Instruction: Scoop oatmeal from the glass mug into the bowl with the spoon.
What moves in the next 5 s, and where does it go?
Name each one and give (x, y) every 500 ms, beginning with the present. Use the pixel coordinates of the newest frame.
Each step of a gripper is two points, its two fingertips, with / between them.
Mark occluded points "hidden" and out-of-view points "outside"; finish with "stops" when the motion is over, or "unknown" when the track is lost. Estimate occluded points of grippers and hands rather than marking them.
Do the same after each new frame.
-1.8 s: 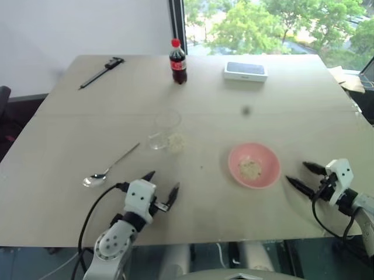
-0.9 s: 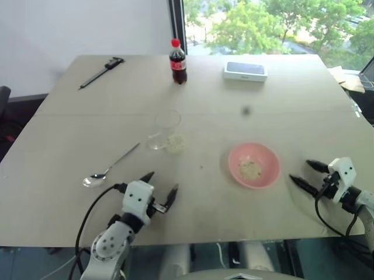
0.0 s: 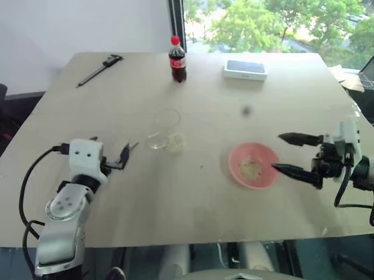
metal spoon: (109, 167) (109, 167) (112, 171) (103, 125) (129, 80) (188, 68) (201, 85) (204, 92) (225, 78) (241, 73) (248, 72)
left gripper: (97, 136)/(129, 143) (104, 153)/(130, 162) (115, 166)/(119, 169) (103, 123)/(108, 125) (126, 80)/(130, 82) (186, 66)/(190, 71) (200, 83)/(204, 87) (197, 81)/(207, 94) (145, 74)/(170, 88) (127, 120)/(152, 129) (137, 129)/(149, 135)
right gripper: (278, 136)/(271, 165) (250, 143)/(247, 179) (249, 142)/(244, 177) (251, 133)/(245, 166) (247, 109)/(237, 134) (225, 66)/(215, 73) (213, 54)/(209, 56) (214, 59)/(211, 61) (245, 45)/(242, 47) (266, 41)/(263, 43) (274, 42)/(271, 44)

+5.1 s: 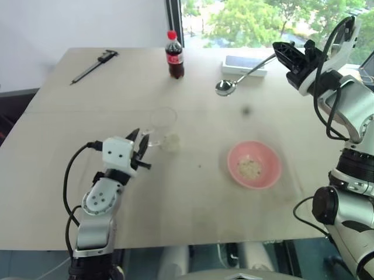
metal spoon: (250, 72) (229, 82) (218, 89) (216, 99) (221, 101) (226, 104) (251, 96) (270, 96) (278, 104) (279, 124) (280, 144)
clear glass mug: (165, 129) (176, 129) (188, 127) (197, 123) (203, 123) (209, 123) (220, 121) (228, 122) (228, 124) (226, 123) (223, 123)
left gripper: (140, 128)/(149, 134) (155, 119)/(160, 123) (170, 110)/(173, 113) (181, 103)/(183, 107) (187, 102)/(189, 106) (193, 101)/(195, 106) (206, 101)/(207, 105) (214, 102)/(215, 106) (215, 103)/(216, 107) (213, 102)/(214, 106) (211, 101)/(212, 106)
right gripper: (275, 43)/(272, 44) (247, 48)/(244, 51) (229, 55)/(226, 57) (221, 71)/(218, 73) (229, 73)/(226, 76) (237, 76)/(234, 79) (269, 70)/(266, 72) (293, 72)/(291, 74) (302, 80)/(300, 82) (297, 98)/(294, 100) (292, 116)/(289, 118)

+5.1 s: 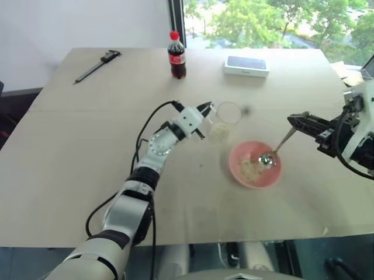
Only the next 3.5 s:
metal spoon: (282, 143) (278, 121) (240, 84) (225, 104) (211, 124) (209, 122) stops
clear glass mug: (223, 123) (216, 120) (209, 124) (206, 125) (205, 125) stops
left gripper: (211, 101)/(212, 106) (200, 103)/(202, 107) (192, 107)/(193, 111) (189, 110)/(192, 114) (186, 110)/(191, 115) (175, 115)/(190, 125) (159, 144)/(178, 157) (147, 169)/(169, 183)
right gripper: (290, 116)/(287, 118) (291, 90)/(288, 93) (259, 50)/(255, 51) (237, 73)/(233, 75) (237, 70)/(230, 72) (251, 76)/(243, 80) (287, 128)/(273, 137) (317, 171)/(298, 185)

